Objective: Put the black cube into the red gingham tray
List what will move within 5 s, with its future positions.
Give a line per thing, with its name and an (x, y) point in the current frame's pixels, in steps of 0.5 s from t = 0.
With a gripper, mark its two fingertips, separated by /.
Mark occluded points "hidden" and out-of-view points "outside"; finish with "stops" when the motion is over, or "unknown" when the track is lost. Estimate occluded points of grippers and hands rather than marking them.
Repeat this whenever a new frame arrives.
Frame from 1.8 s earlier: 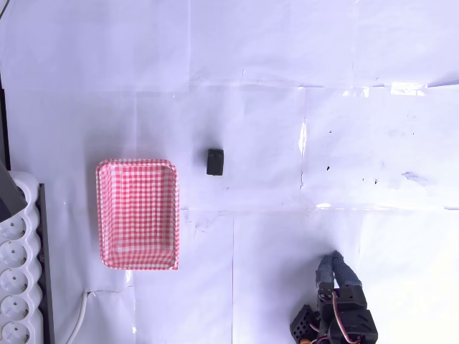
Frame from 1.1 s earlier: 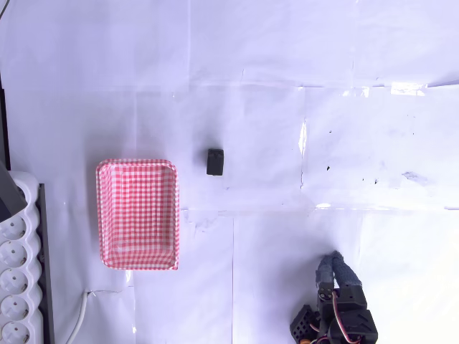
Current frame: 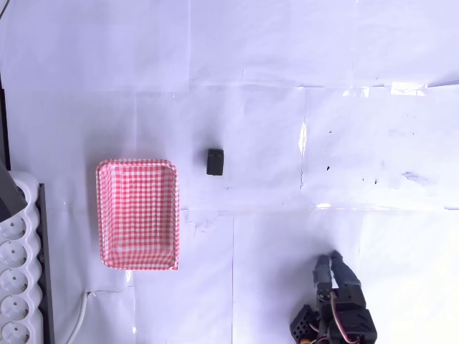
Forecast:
robot gripper: (323, 257)/(334, 252) (284, 244)/(310, 227) (245, 231)/(285, 201) (224, 216)/(268, 181) (208, 201)/(253, 161) (195, 190)/(240, 146) (187, 185)/(233, 141) (183, 182)/(228, 138) (185, 173)/(226, 136) (193, 161)/(226, 136) (199, 163)/(230, 143)

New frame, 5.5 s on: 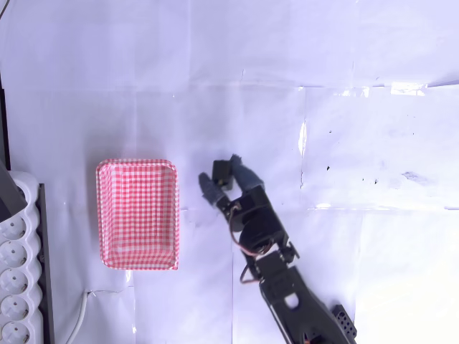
black cube: (222, 175) (168, 226) (142, 234) (140, 220) (138, 213) stops
robot gripper: (202, 174)/(235, 157) (147, 229)/(179, 204) (125, 239)/(152, 212) (123, 237)/(153, 204) (117, 250)/(154, 206) (209, 236)/(236, 207) (324, 216)/(339, 209) (326, 238)/(337, 234) (327, 254)/(336, 251) stops

